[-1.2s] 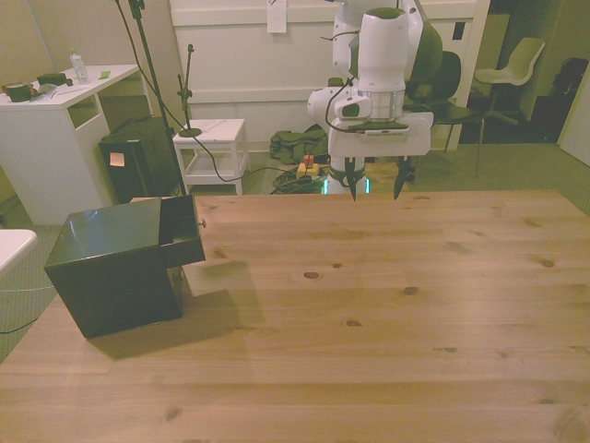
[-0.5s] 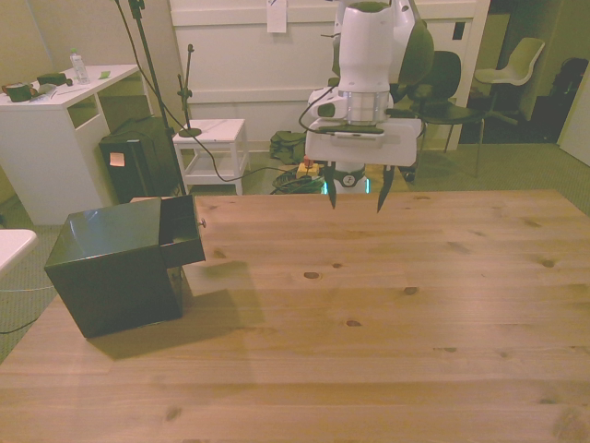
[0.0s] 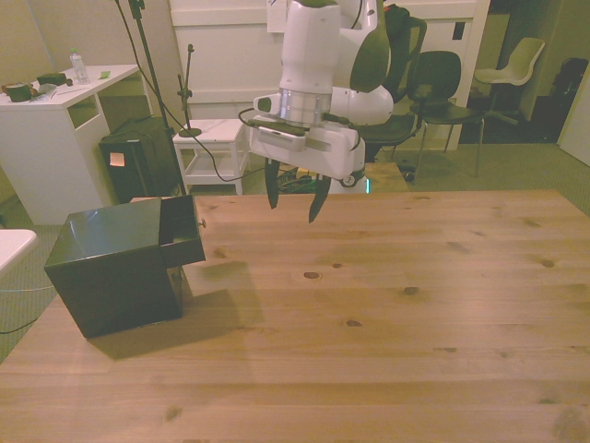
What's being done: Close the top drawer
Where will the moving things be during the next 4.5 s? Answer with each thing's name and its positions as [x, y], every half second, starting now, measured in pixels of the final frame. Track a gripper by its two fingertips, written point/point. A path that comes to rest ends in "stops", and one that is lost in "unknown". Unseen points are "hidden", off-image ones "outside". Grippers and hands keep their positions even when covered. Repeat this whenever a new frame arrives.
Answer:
black top drawer with metal knob: [153, 233] [153, 233] [153, 233] [153, 233] [153, 233] [149, 234] [137, 236] [125, 237] [117, 239] [116, 239]
gripper: [272, 205]/[305, 219] [238, 207]/[265, 222] [231, 209]/[256, 224] [225, 208]/[241, 218] [217, 212]/[220, 214] [203, 212]/[204, 212] [189, 214]/[189, 214] [178, 214]/[178, 214] [171, 212]/[171, 212] [170, 212]/[170, 212]

